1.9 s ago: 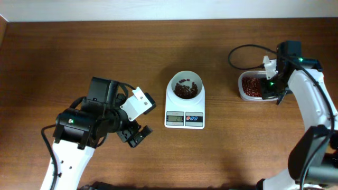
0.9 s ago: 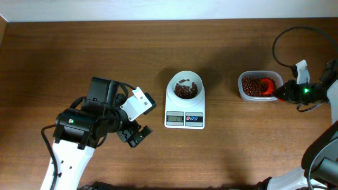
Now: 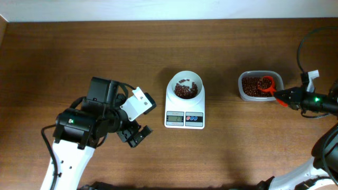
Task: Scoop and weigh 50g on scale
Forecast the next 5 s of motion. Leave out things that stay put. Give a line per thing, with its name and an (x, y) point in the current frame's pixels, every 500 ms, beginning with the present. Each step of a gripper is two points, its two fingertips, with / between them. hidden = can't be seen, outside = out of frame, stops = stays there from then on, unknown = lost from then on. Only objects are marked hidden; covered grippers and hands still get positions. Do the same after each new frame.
red measuring scoop: (271, 89) (269, 85) (228, 81) (198, 81) (198, 78) (196, 80) (195, 82) (194, 82) (199, 80) (226, 73) (247, 76)
robot's right gripper: (275, 94)/(275, 94) (273, 90)/(273, 90) (232, 86)/(232, 86) (204, 85)/(204, 85) (206, 82)/(206, 82) (202, 87)/(202, 87) (201, 86)/(201, 86) (200, 86)/(200, 86) (199, 86)/(200, 86) (239, 80)/(239, 80) (275, 91)/(275, 91)

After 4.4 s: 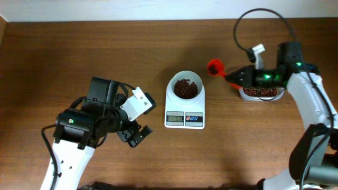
red measuring scoop: (222, 73) (243, 76) (264, 79) (256, 75) (234, 75) (216, 79) (199, 83) (194, 84) (197, 85) (193, 85) (193, 87)
robot's right gripper: (227, 78)/(227, 78) (275, 91)/(275, 91) (275, 89)/(275, 89) (257, 85)/(257, 85) (234, 58)/(234, 58) (212, 80)/(212, 80) (204, 87)/(204, 87) (200, 88)/(200, 88) (202, 89)/(202, 89) (198, 88)/(199, 88) (196, 93)/(196, 93)

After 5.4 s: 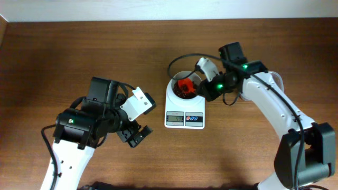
red measuring scoop: (191, 88) (193, 84) (197, 78) (198, 78) (199, 80) (198, 83) (198, 84) (198, 83) (244, 73) (266, 82) hidden
robot's right gripper: (197, 92)/(197, 91) (199, 88)/(199, 88) (200, 84)/(200, 84) (206, 84)/(206, 84) (205, 84)/(205, 84) (202, 88)/(202, 88) (204, 88)/(204, 88) (204, 88)/(204, 88) (245, 75)/(245, 75) (276, 89)/(276, 89) (279, 73)/(279, 73)

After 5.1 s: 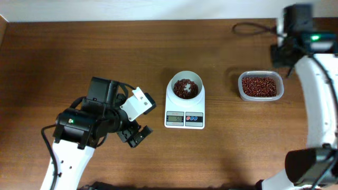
red measuring scoop: hidden hidden hidden (240, 132) (241, 131) (242, 130) (243, 136) (241, 139) stops
robot's right gripper: (287, 57)/(287, 57) (289, 79)/(289, 79) (245, 118)/(245, 118) (244, 138)/(244, 138) (246, 135)/(246, 135) (245, 134)/(247, 136) (248, 141)/(253, 149) (263, 105)/(271, 121) (289, 72)/(296, 79) (273, 72)/(287, 79) (257, 119)/(290, 113)

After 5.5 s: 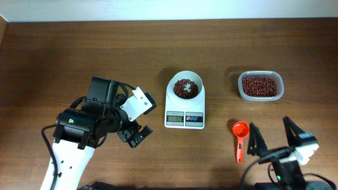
robot's left gripper: (134, 109)/(151, 132) (134, 109)/(151, 132) (134, 109)/(151, 132) (134, 109)/(151, 132) (134, 109)/(151, 132) (121, 132)/(141, 155) (92, 151)/(122, 171) (85, 176)/outside (76, 175)/(116, 188) (98, 116)/(129, 127) (96, 112)/(126, 118)
robot's right gripper: (252, 124)/(284, 118) (242, 115)/(270, 111) (238, 115)/(265, 111) (237, 117)/(264, 112) stops

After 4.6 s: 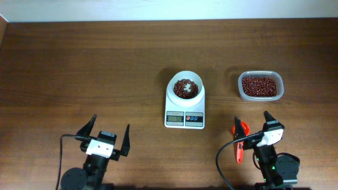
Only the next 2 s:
robot's left gripper: (97, 115)/(128, 125) (96, 112)/(126, 117) stops

